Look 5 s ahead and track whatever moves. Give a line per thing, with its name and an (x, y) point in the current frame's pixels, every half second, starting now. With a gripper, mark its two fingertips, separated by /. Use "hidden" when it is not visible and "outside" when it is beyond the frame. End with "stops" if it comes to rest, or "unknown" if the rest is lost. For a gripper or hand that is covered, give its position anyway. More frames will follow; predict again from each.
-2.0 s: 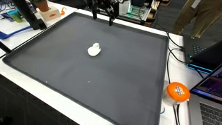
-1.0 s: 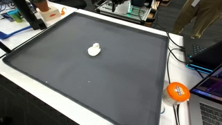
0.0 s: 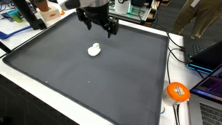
gripper: (90, 28)/(108, 36) (86, 40)/(102, 46) (86, 46)/(102, 52) (87, 49)/(102, 54) (87, 49)/(102, 55) (87, 49)/(102, 55) (87, 42)/(103, 47) (88, 38)/(104, 43) (88, 39)/(104, 43) (86, 45)/(100, 49) (87, 37)/(101, 41)

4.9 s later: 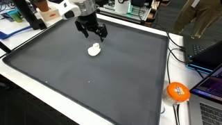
gripper: (87, 37)/(101, 41) (85, 37)/(99, 41) (84, 38)/(98, 41) (85, 36)/(100, 39) (83, 36)/(98, 39) (88, 37)/(103, 38) (90, 35)/(104, 35) (88, 36)/(102, 37) (86, 41)/(100, 43) (85, 44)/(99, 46) (84, 44)/(99, 46)

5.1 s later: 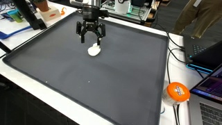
gripper: (84, 44)/(98, 46) (85, 46)/(99, 48) (86, 49)/(101, 50) (87, 50)/(102, 51) (88, 50)/(103, 50) (89, 49)/(104, 49) (92, 48)/(108, 47) (94, 39)/(112, 37) (93, 32)/(111, 33) (87, 19)/(103, 19) (83, 15)/(100, 13)

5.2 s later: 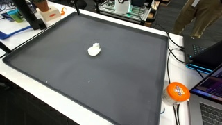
gripper: (79, 14)/(97, 13) (73, 15)/(91, 11) (78, 18)/(93, 13) (82, 30)/(94, 23) (83, 36)/(95, 30) (85, 39)/(96, 32) (88, 45)/(98, 39) (88, 47)/(99, 40) (90, 49)/(100, 43) (90, 50)/(99, 46) (94, 49)/(96, 48)

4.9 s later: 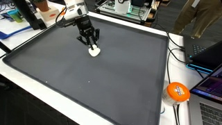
white lump of putty: (94, 51) (96, 49) (97, 47) stops
gripper: (93, 50)/(97, 48) (97, 45)/(98, 44) (98, 41)/(101, 39) (98, 43)/(105, 36) (89, 46)/(99, 40) (86, 43)/(97, 37) (91, 21)/(103, 13) (96, 12)/(109, 6) (89, 12)/(104, 10) (93, 8)/(108, 11) (95, 6)/(110, 10)

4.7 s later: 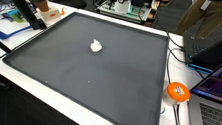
gripper: (94, 6)/(109, 9) (95, 10)/(111, 13) (90, 21)/(105, 24) (89, 23)/(104, 28) (90, 29)/(107, 34) (88, 36)/(104, 42) (88, 41)/(104, 46) (87, 42)/(103, 48) (87, 44)/(102, 49) (86, 47)/(101, 52) (86, 47)/(101, 52)

